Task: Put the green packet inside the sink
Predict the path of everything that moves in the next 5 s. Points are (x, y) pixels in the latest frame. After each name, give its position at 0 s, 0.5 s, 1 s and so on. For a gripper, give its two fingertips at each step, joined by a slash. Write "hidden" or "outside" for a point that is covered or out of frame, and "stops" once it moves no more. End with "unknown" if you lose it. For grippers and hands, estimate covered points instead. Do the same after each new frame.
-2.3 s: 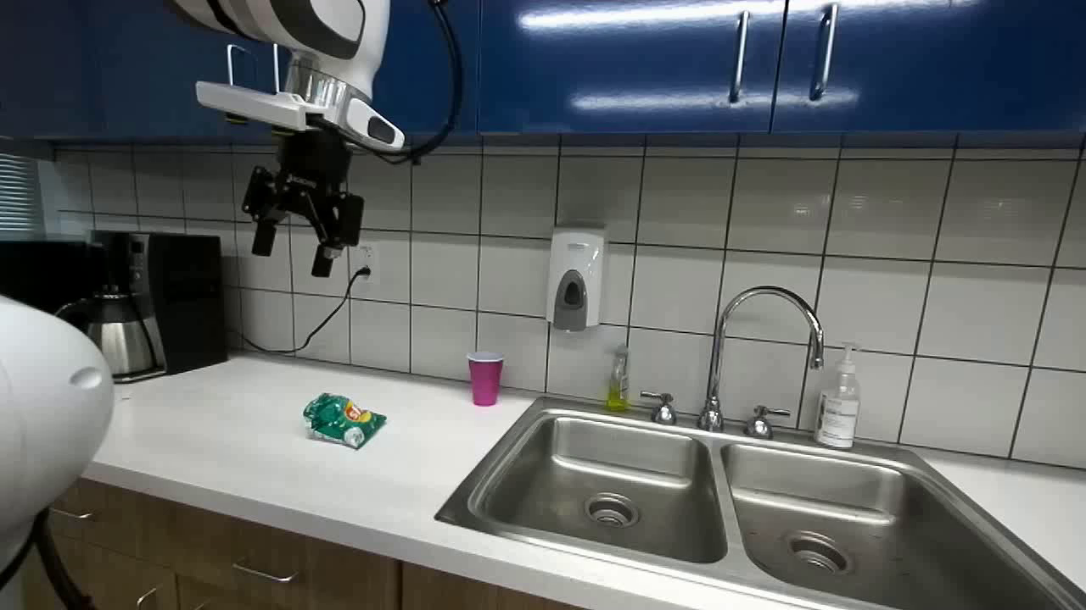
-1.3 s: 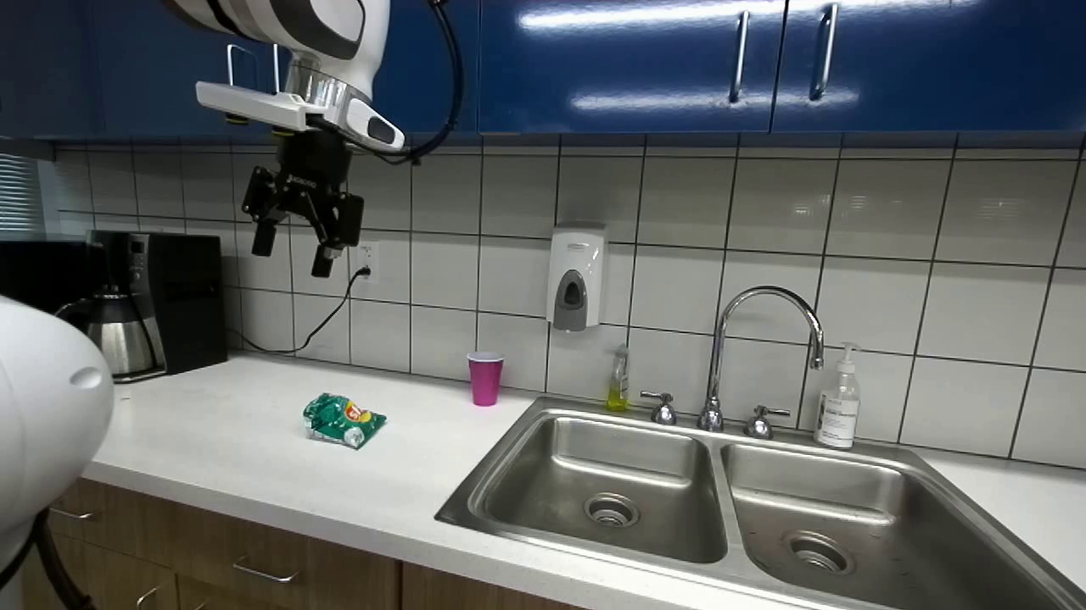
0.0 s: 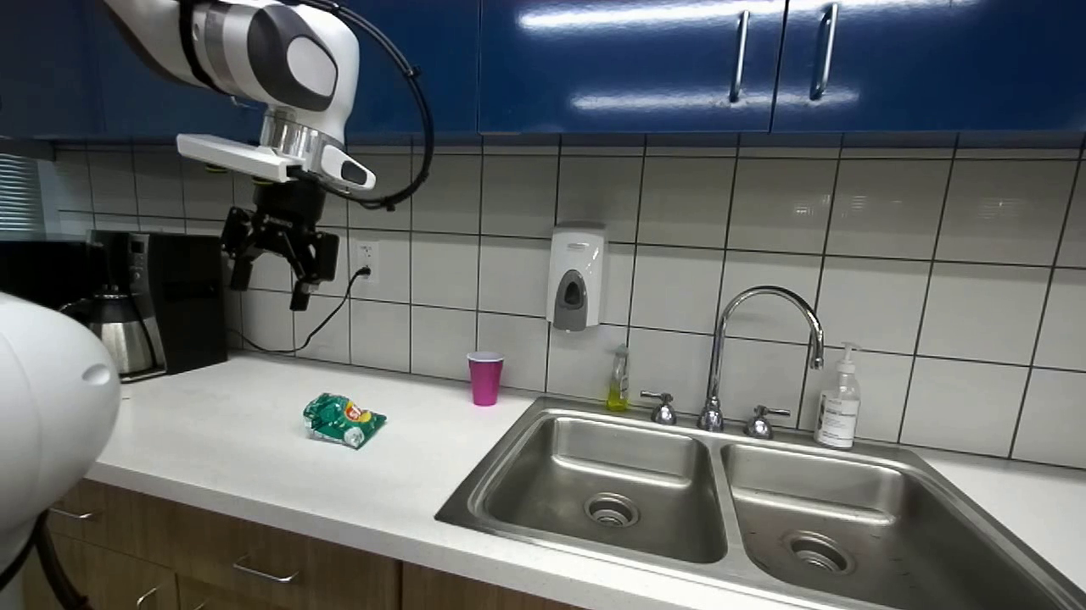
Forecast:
green chip packet: (343, 420) (343, 420) (343, 420) (343, 420) (343, 420) (343, 420) (343, 420) (343, 420) (344, 416) (348, 401) (368, 377)
gripper: (300, 310)/(242, 292) (304, 344)/(250, 327) (321, 378)/(271, 363) (318, 393)/(269, 380) (331, 400)/(285, 390) (350, 404)/(304, 396) (367, 409)/(323, 402) (361, 418)/(332, 414) (353, 414)/(349, 413) (355, 403)/(354, 402) (374, 374)/(372, 374)

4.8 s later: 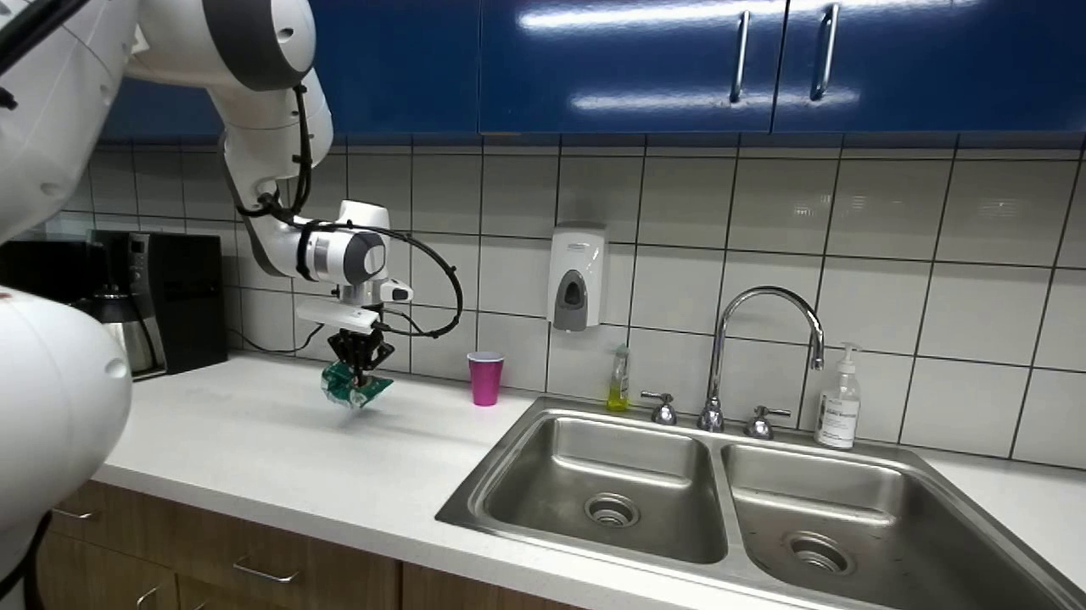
green chip packet: (353, 386) (391, 363) (414, 364) (436, 368) (456, 377) (474, 401) (493, 425) (502, 437) (503, 441) (518, 454) (549, 475)
gripper: (362, 384)/(360, 384) (398, 362)/(396, 362) (426, 343)/(424, 342) (445, 350)/(443, 350) (461, 378)/(459, 377) (478, 406)/(476, 406) (500, 430)/(498, 429) (505, 436)/(504, 435) (504, 437)/(503, 437) (517, 449)/(515, 448) (564, 458)/(562, 457)

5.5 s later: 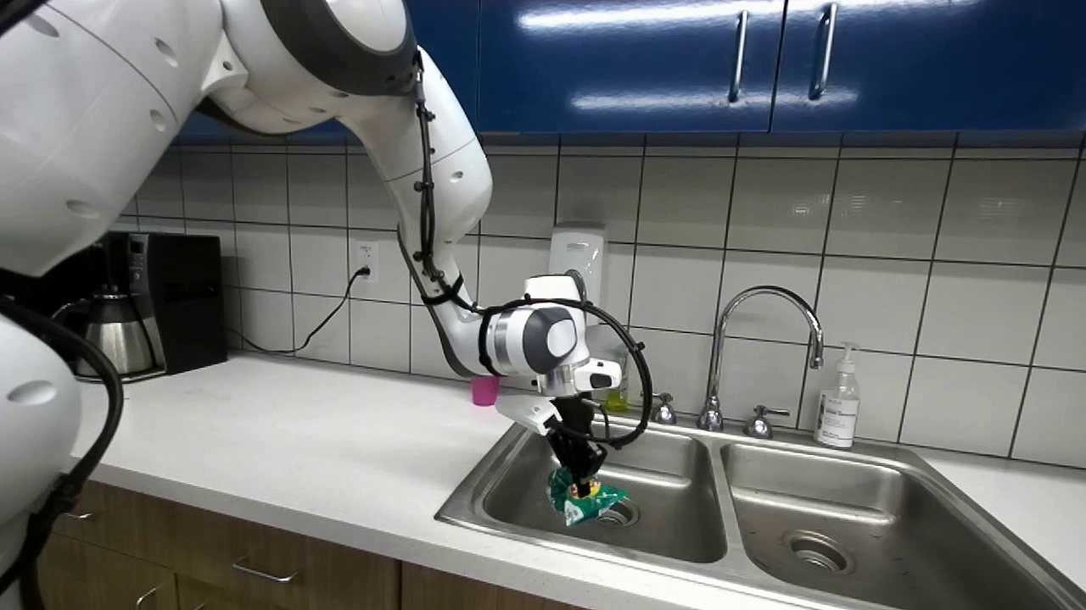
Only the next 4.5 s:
green chip packet: (582, 498) (598, 523) stops
gripper: (584, 496)/(583, 495) (598, 525)/(597, 524) (602, 538)/(600, 538) (611, 537)/(597, 529) (609, 505)/(577, 489) (599, 480)/(563, 466) (589, 464)/(548, 451) (572, 461)/(526, 448) (550, 452)/(501, 437) (529, 445)/(479, 427)

